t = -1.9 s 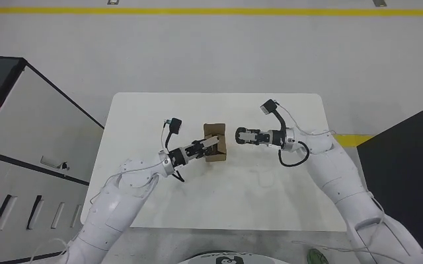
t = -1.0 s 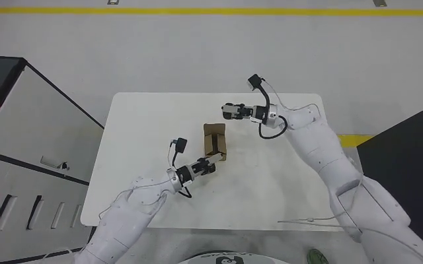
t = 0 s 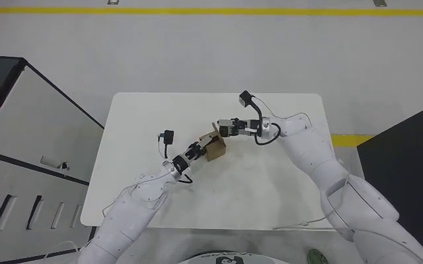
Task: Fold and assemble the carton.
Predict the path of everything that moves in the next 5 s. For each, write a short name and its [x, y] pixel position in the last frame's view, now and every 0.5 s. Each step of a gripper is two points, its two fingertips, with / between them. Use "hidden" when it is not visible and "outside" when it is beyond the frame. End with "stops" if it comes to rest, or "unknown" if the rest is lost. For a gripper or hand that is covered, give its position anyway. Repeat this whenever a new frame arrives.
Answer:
robot's left gripper: [202, 146]/[211, 137] [196, 145]/[203, 134] [197, 140]/[199, 138] [195, 144]/[196, 144] [199, 146]/[199, 146] [202, 146]/[202, 146] stops
robot's right gripper: [218, 123]/[221, 132] [226, 120]/[227, 127] [229, 116]/[228, 124] [229, 116]/[228, 124] [229, 116]/[228, 124] [229, 116]/[228, 124] [229, 116]/[228, 124] [219, 120]/[234, 121] [220, 126]/[237, 125] [228, 124]/[244, 124] [222, 128]/[232, 126]

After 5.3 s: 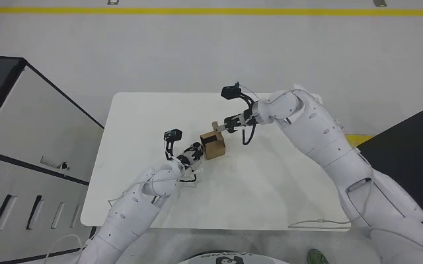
robot's right gripper: [218, 131]/[229, 127] [217, 134]/[222, 131] [212, 136]/[218, 131] [211, 142]/[217, 136] [212, 141]/[219, 134] [215, 142]/[219, 137] [217, 140]/[219, 138] [216, 144]/[220, 139] [211, 144]/[221, 136] [217, 141]/[217, 141] [217, 142]/[217, 142]

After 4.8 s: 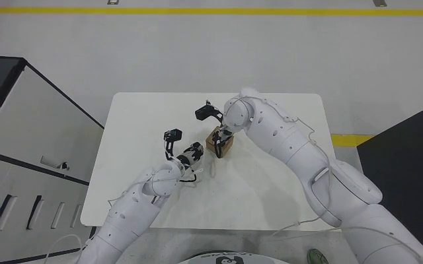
robot's left gripper: [203, 146]/[203, 146] [203, 146]/[203, 146] [203, 146]/[203, 146] [203, 146]/[203, 146] [203, 146]/[203, 146] [203, 146]/[203, 146] [203, 146]/[203, 146] [203, 146]/[203, 146] [192, 145]/[213, 150] [193, 141]/[220, 159] [195, 136]/[222, 157]
robot's right gripper: [217, 143]/[218, 143] [216, 142]/[217, 142] [215, 143]/[215, 143] [214, 144]/[214, 144] [213, 143]/[213, 143] [205, 135]/[222, 127] [217, 123]/[230, 120] [240, 113]/[242, 117] stops

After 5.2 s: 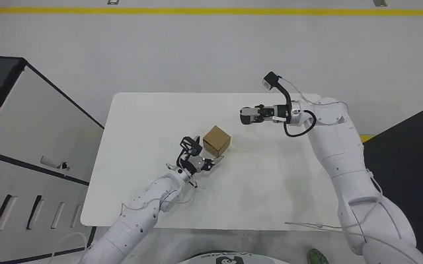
brown cardboard carton: [217, 141] [217, 141] [217, 141] [214, 146] [211, 151] [213, 146] [216, 144] [222, 132] [223, 137] [223, 133] [221, 130]
robot's left gripper: [197, 137]/[224, 158] [198, 136]/[225, 156] [201, 136]/[225, 154] [206, 137]/[219, 150] [199, 145]/[210, 163] [201, 138]/[212, 163] [201, 135]/[213, 164] [209, 122]/[218, 150] [206, 128]/[220, 158] [206, 126]/[219, 150] [206, 125]/[208, 131]

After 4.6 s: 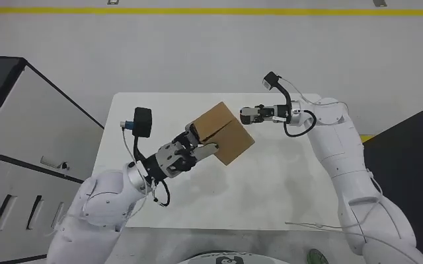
brown cardboard carton: [223, 133] [221, 129] [208, 115] [199, 103] [182, 89] [210, 119] [205, 122] [200, 124] [195, 126] [178, 118] [175, 119]
robot's left gripper: [207, 127]/[217, 143] [206, 126]/[209, 132] [207, 129]/[185, 110] [205, 126]/[182, 106] [192, 113]/[162, 87] [205, 127]/[192, 119] [197, 117]/[199, 130] [194, 113]/[201, 134] [187, 116]/[174, 140] [180, 112]/[157, 135] [176, 112]/[146, 134]

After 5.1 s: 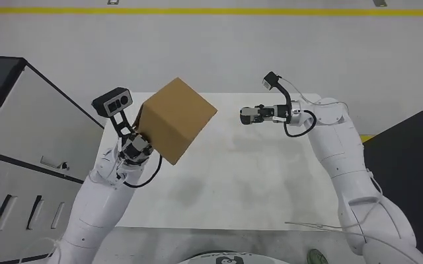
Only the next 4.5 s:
brown cardboard carton: [175, 119] [195, 120] [214, 121] [224, 120] [220, 114] [213, 115] [204, 125] [200, 132] [205, 137] [210, 141]
robot's left gripper: [178, 112]/[151, 135] [192, 109]/[186, 142] [214, 107]/[218, 144] [212, 97]/[217, 133] [208, 105]/[210, 132] [207, 103]/[205, 121] [199, 119]/[198, 132] [192, 122]/[193, 147] [195, 129]/[199, 153] [201, 131]/[204, 155]

